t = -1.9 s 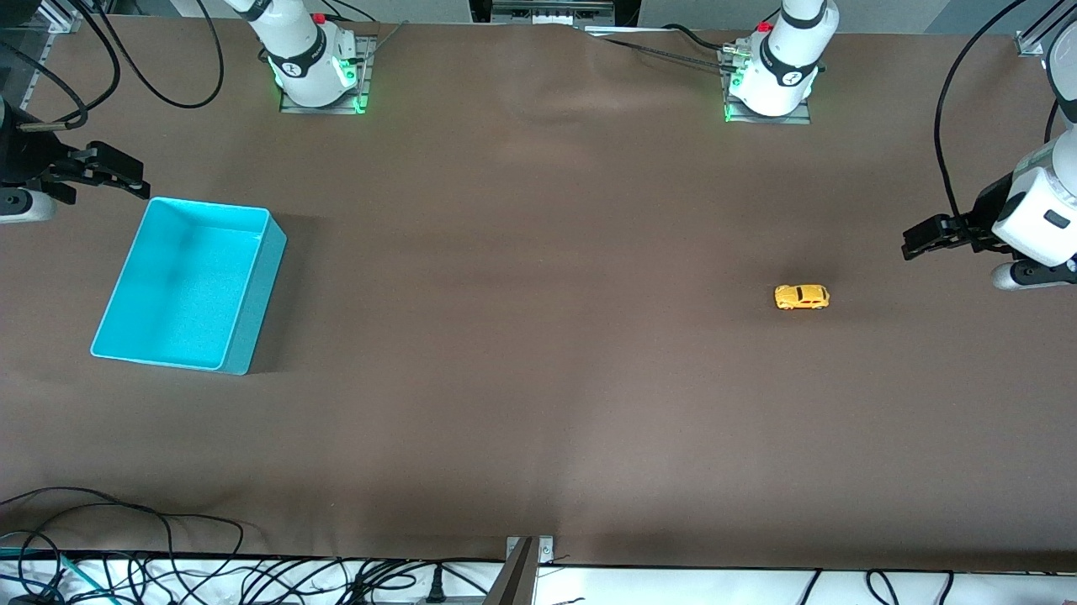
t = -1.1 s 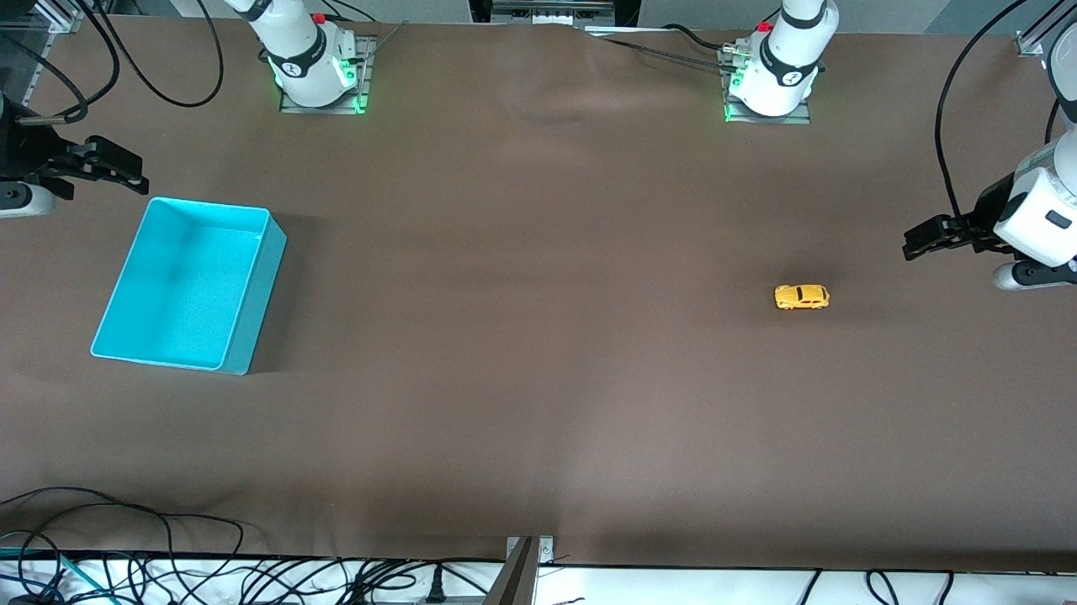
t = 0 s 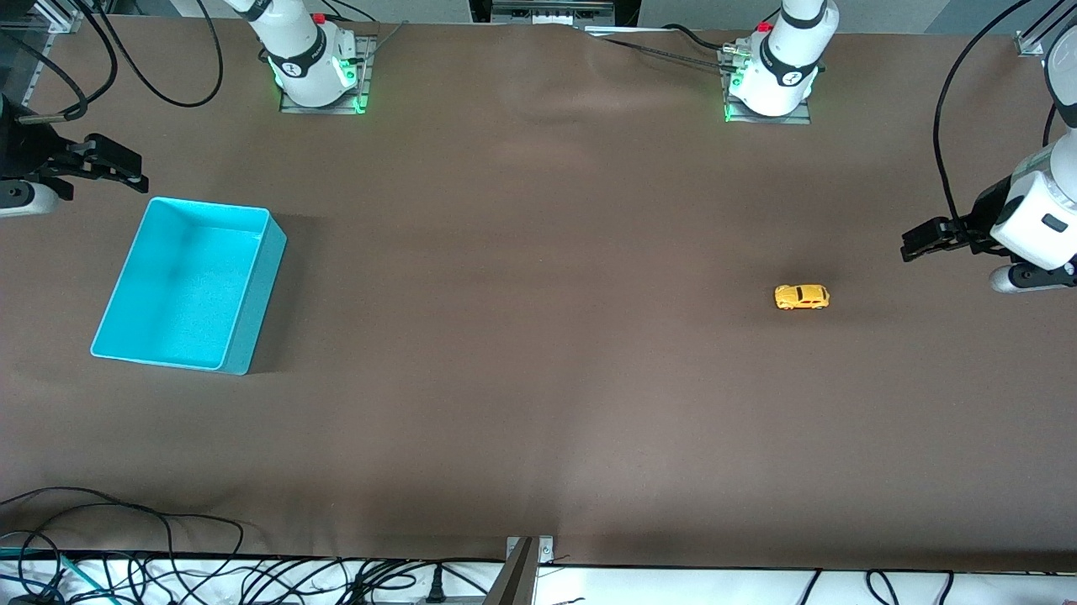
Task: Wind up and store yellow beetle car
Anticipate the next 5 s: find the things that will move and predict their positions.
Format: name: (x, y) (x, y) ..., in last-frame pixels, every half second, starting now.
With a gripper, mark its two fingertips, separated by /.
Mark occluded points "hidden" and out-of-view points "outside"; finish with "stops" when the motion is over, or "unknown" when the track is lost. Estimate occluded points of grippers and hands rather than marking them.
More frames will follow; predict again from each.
robot's left gripper: (906, 254)/(969, 247) (905, 255)/(968, 248) (906, 255)/(969, 248) (907, 255)/(970, 248) (906, 257)/(969, 249) (905, 263)/(961, 244) (903, 283)/(937, 238) (897, 297)/(911, 243) (874, 311)/(873, 260) (840, 313)/(836, 267) (823, 317)/(815, 274)

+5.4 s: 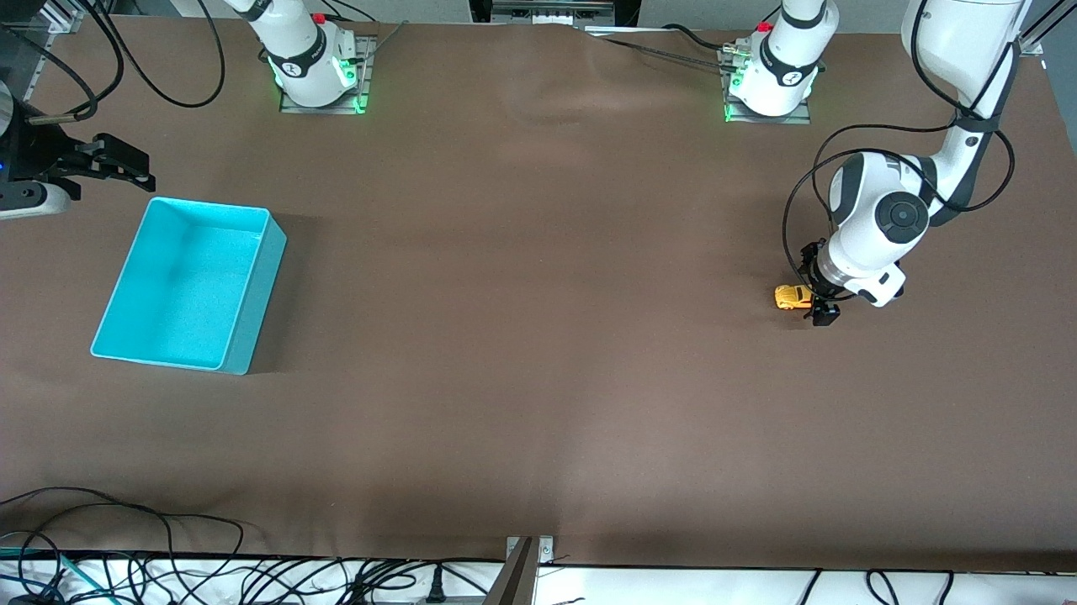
yellow toy beetle car: (801, 297) (801, 295) (801, 293) (788, 290) (762, 286) (763, 287) (769, 288) (783, 290) (814, 294) (835, 296) (845, 297)
robot's left gripper: (807, 317)/(799, 276) (801, 306)/(797, 266) (800, 302)/(796, 277) (797, 299)/(794, 281) (759, 293)/(758, 276) (750, 294)/(748, 277) (753, 294)/(752, 277) (780, 297)/(779, 280) (813, 301)/(813, 283) (834, 303)/(833, 286) (844, 305)/(842, 288)

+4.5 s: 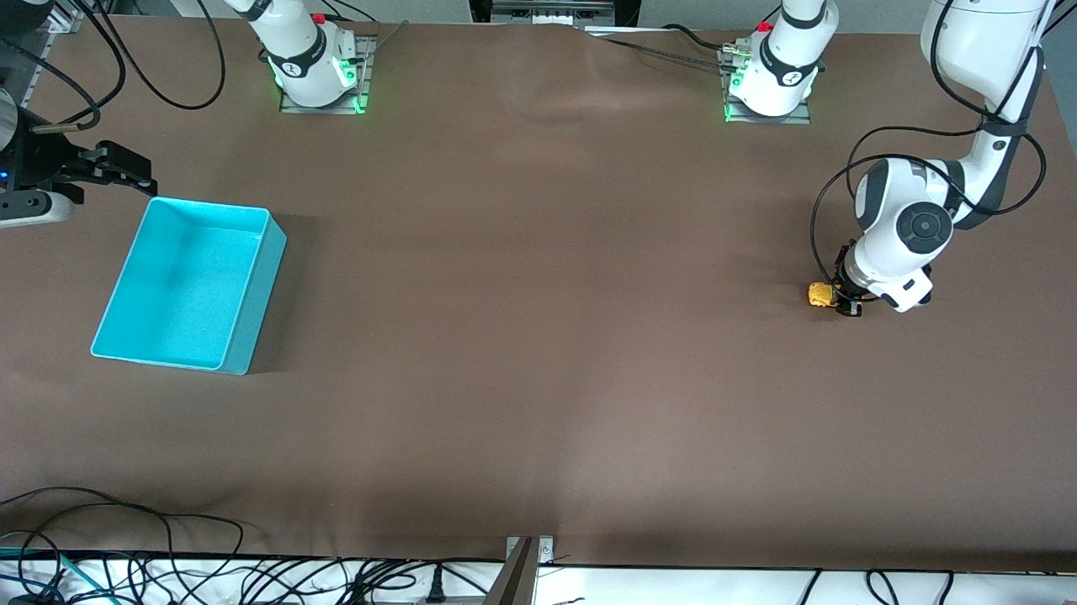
yellow toy beetle car: (835, 296) (845, 297) (846, 297) (846, 297) (846, 297) (846, 297) (792, 296) (674, 294) (555, 292) (362, 294) (310, 299)
robot's left gripper: (833, 303)/(833, 286) (844, 305)/(842, 288) (847, 306)/(845, 288) (847, 306)/(845, 288) (846, 306)/(845, 288) (846, 306)/(845, 288) (848, 309)/(847, 288) (856, 319)/(854, 288) (866, 316)/(864, 284) (890, 320)/(896, 284) (911, 323)/(932, 286)

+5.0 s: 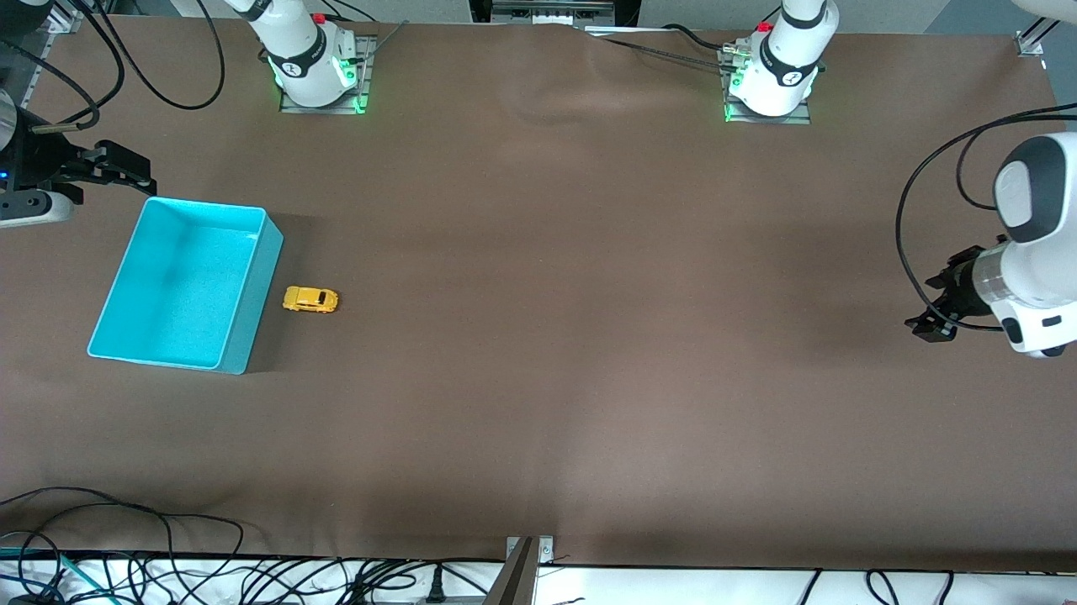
robot's left gripper: (910, 323)/(929, 286) (922, 315)/(964, 277) (923, 290)/(980, 266) (912, 282)/(975, 267) (911, 280)/(975, 268) (909, 277)/(974, 270) stops
robot's right gripper: (83, 196)/(150, 188) (86, 197)/(153, 189) (103, 209)/(167, 201) (136, 236)/(197, 225) (195, 264)/(248, 243) (227, 287)/(264, 250) (263, 299)/(287, 258) (286, 318)/(302, 277) (297, 315)/(310, 274) (303, 314)/(316, 277) (308, 303)/(313, 284)

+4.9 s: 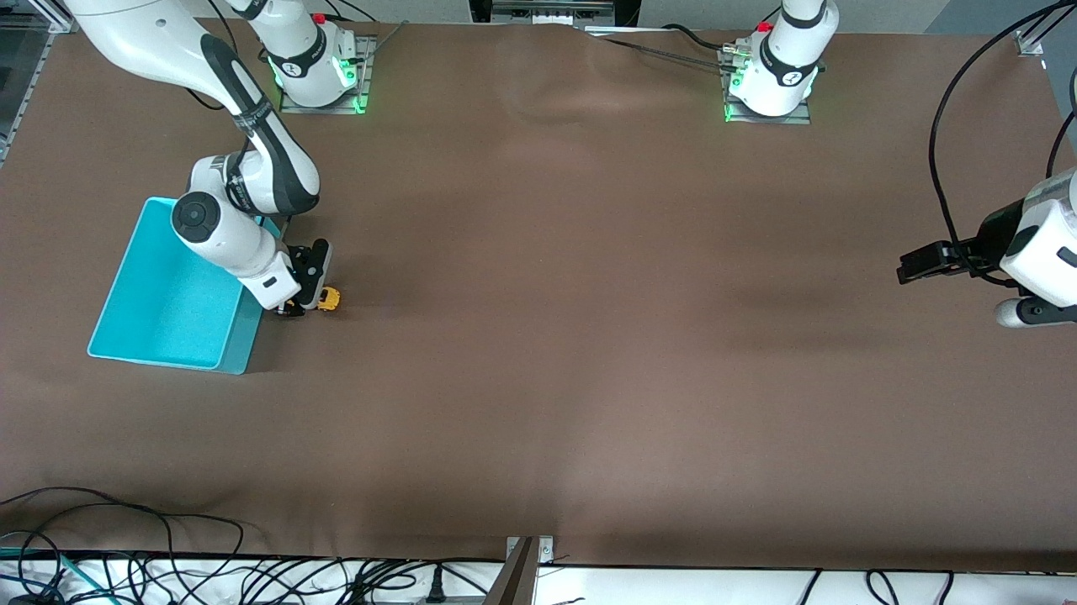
yellow toy beetle car: (313, 297) (280, 274) (246, 251) (212, 236) (174, 240) (173, 239) (181, 237) (191, 237) stops
robot's right gripper: (309, 306)/(315, 287) (293, 288)/(298, 268) (262, 256)/(266, 233) (201, 247)/(200, 224) (167, 249)/(161, 229) (179, 259)/(172, 241) (184, 247)/(176, 231) (195, 247)/(187, 228) (185, 254)/(171, 218) (148, 256)/(136, 214) (139, 257)/(134, 209)

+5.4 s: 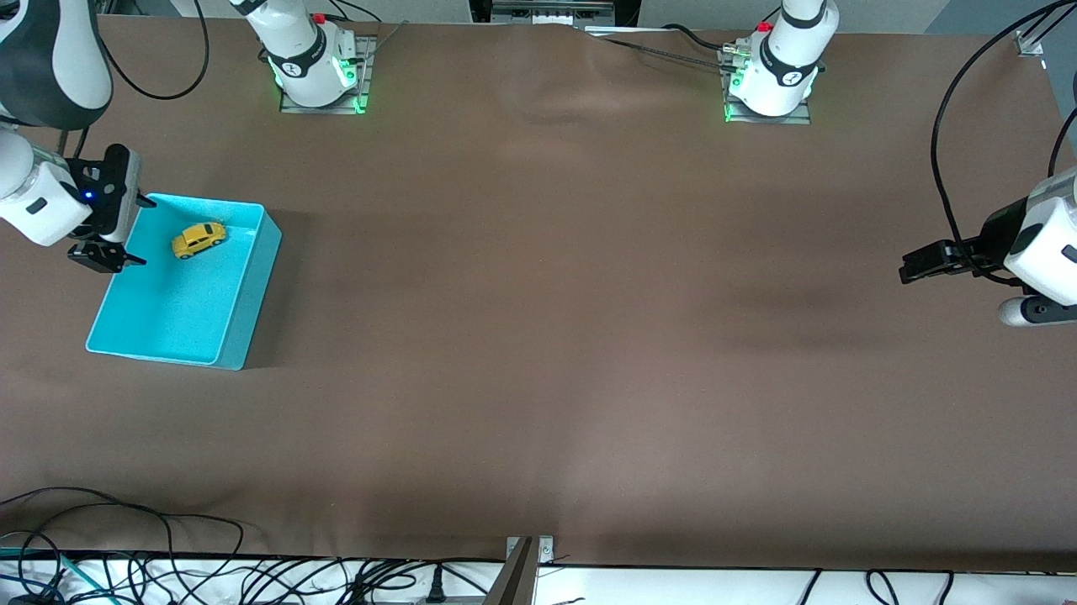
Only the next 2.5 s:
robot's right gripper: (139, 260)/(150, 208) (126, 255)/(171, 211) (120, 240)/(181, 214) (123, 217)/(187, 205) (112, 212)/(179, 204) (101, 213)/(168, 208)

